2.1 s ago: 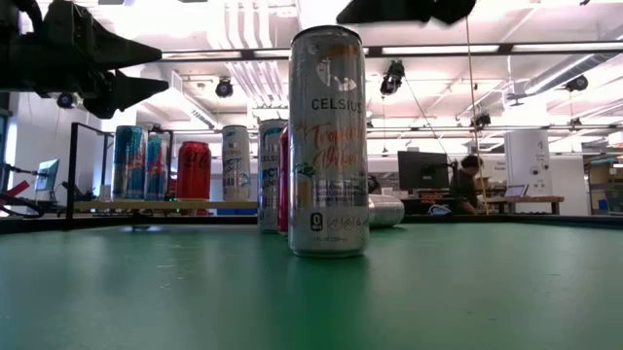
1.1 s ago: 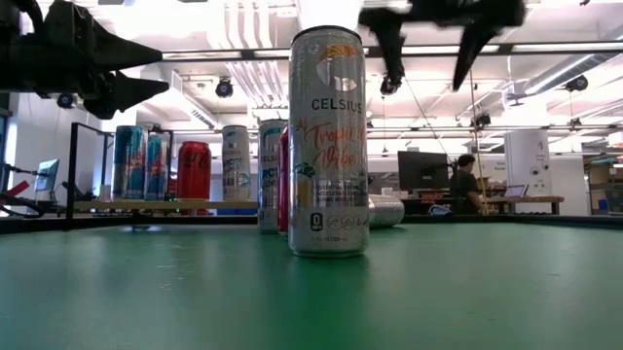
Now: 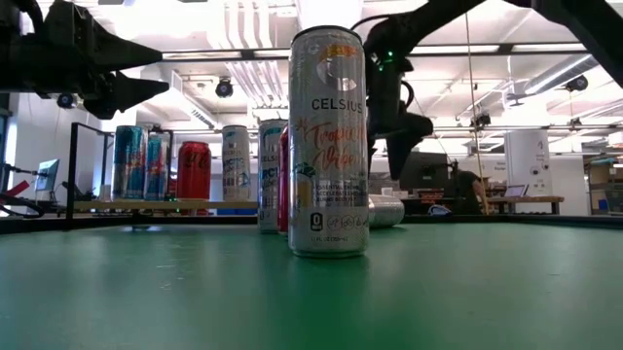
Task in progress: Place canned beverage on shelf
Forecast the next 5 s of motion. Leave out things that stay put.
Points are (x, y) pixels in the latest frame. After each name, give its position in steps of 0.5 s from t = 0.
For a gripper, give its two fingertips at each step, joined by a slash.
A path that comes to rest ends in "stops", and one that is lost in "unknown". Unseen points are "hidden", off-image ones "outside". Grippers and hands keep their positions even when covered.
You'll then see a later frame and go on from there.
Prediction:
silver and orange Celsius can: (380, 211) (379, 211) (378, 211) (377, 210) (387, 187) (403, 150) (411, 144) (415, 153) (416, 163) (420, 175) (418, 178)
robot's right gripper: (361, 177)/(387, 178) (366, 195)/(389, 197) (367, 218)/(395, 219) (365, 221)/(390, 223) (383, 199)/(401, 199) (400, 133)/(424, 135) (394, 123)/(422, 127) (396, 127)/(426, 132) (396, 139)/(426, 145) (399, 149)/(429, 155) (397, 153)/(428, 159)

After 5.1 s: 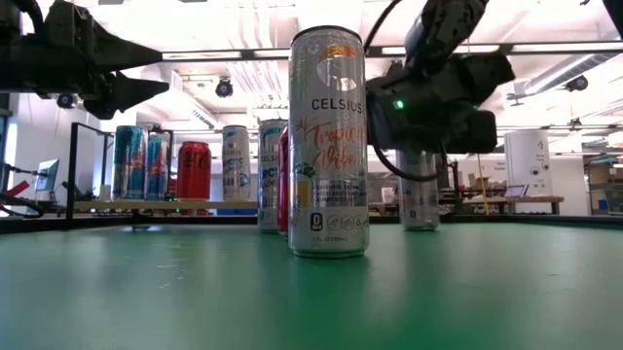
robot's right gripper: (393, 151)/(426, 157) (382, 126)/(428, 135) (432, 83)/(485, 98) (496, 11)/(533, 67) outside/(543, 62) (587, 42)/(613, 131) outside outside outside outside/(513, 8) (584, 3)/(512, 42)

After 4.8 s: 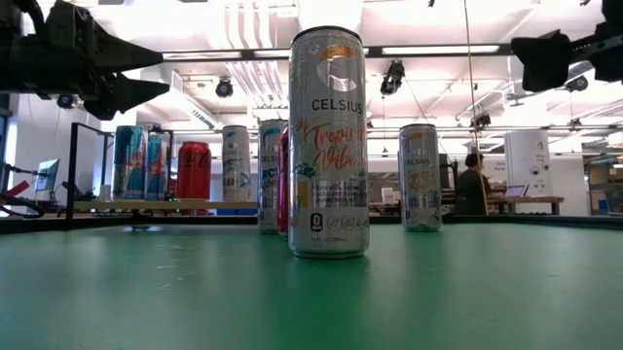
robot's left gripper: (168, 87)/(163, 61) (168, 87)/(163, 61) (168, 88)/(163, 62) (168, 88)/(163, 62) (168, 88)/(163, 62) (168, 95)/(164, 63) (173, 91)/(186, 54) (186, 90)/(231, 66) (226, 87)/(287, 68) (266, 119)/(335, 111) (277, 138)/(350, 134)
robot's right gripper: outside/(519, 31) (564, 24)/(506, 57) (563, 32)/(505, 63) stops

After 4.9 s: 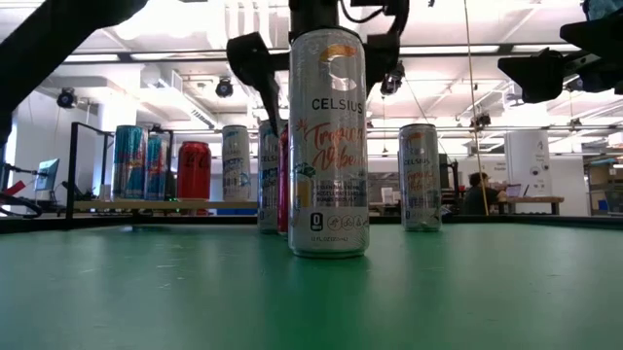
red Coca-Cola can: (307, 180) (307, 180) (287, 152) (266, 123) (246, 95) (211, 114) (176, 132) (175, 145) (174, 159) (173, 165) (174, 165)
robot's left gripper: (277, 136)/(350, 131) (273, 159)/(345, 159) (275, 175)/(341, 176) (259, 154)/(311, 157) (222, 93)/(271, 92) (156, 95)/(200, 96) (157, 127)/(193, 128) (158, 148)/(191, 151) (157, 154)/(190, 158) (154, 161)/(188, 164) (152, 155)/(198, 158)

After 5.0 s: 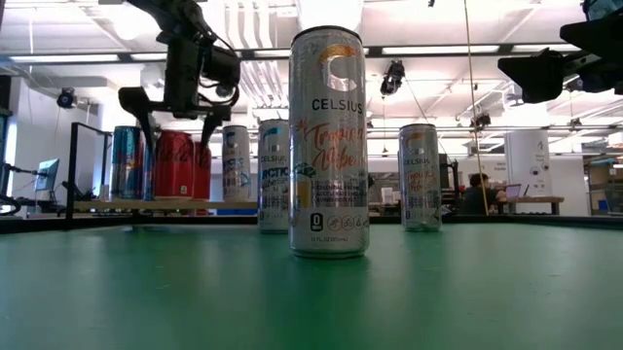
silver and blue Celsius can: (278, 176) (278, 176) (278, 176) (278, 176) (278, 176) (277, 176) (265, 166) (242, 134) (220, 146) (224, 153) (223, 157)
robot's left gripper: (152, 155)/(198, 158) (151, 116)/(201, 122) (184, 85)/(241, 81) (242, 103)/(295, 99) (252, 141)/(302, 137) (256, 156)/(294, 153) (251, 142)/(282, 141) (226, 112)/(254, 111) (205, 130)/(233, 130) (210, 135)/(237, 133) (208, 140)/(235, 139)

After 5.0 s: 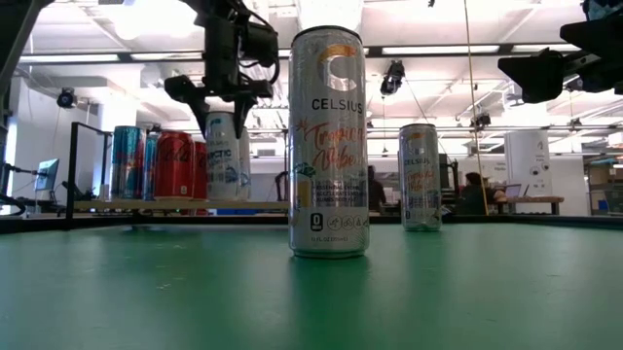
silver and orange Celsius can: (329, 143) (329, 143) (329, 143) (329, 143) (329, 143) (329, 143) (329, 143) (327, 144) (314, 143) (287, 117) (282, 108)
robot's left gripper: (208, 140)/(235, 139) (204, 139)/(239, 138) (198, 115)/(243, 113) (195, 78)/(252, 60) (227, 39)/outside (274, 42)/outside (304, 32)/outside (325, 88)/(353, 55) (306, 126)/(327, 111) (284, 96)/(299, 84) (266, 88)/(279, 82)

